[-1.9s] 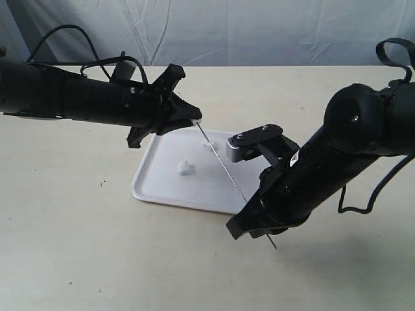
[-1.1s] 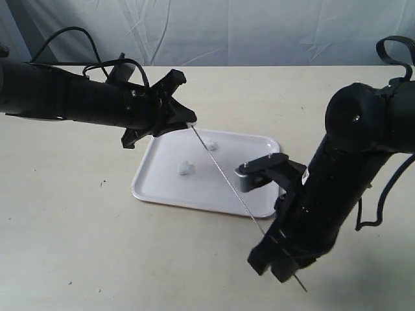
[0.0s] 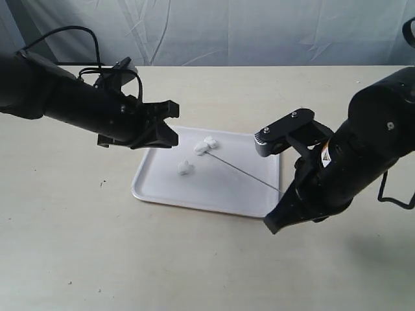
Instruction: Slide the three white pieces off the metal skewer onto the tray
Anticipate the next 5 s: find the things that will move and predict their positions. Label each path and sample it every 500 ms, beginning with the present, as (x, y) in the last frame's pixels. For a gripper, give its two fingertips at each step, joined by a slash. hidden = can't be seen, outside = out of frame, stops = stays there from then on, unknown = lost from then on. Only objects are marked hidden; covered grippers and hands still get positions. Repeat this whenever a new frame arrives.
metal skewer: (266, 183) (246, 188) stops
robot's left gripper: (175, 145)/(180, 144) (170, 158)/(174, 157) (126, 147)/(126, 147) (69, 131)/(69, 131) (65, 151)/(66, 151) (65, 152)/(65, 152) (46, 134)/(46, 134) outside outside outside outside
robot's right gripper: (293, 216)/(294, 215) (275, 225)/(280, 222) (266, 203)/(276, 196) (277, 98)/(289, 91) (313, 93)/(326, 85) (309, 93)/(322, 86) (319, 87)/(332, 81) outside outside outside outside

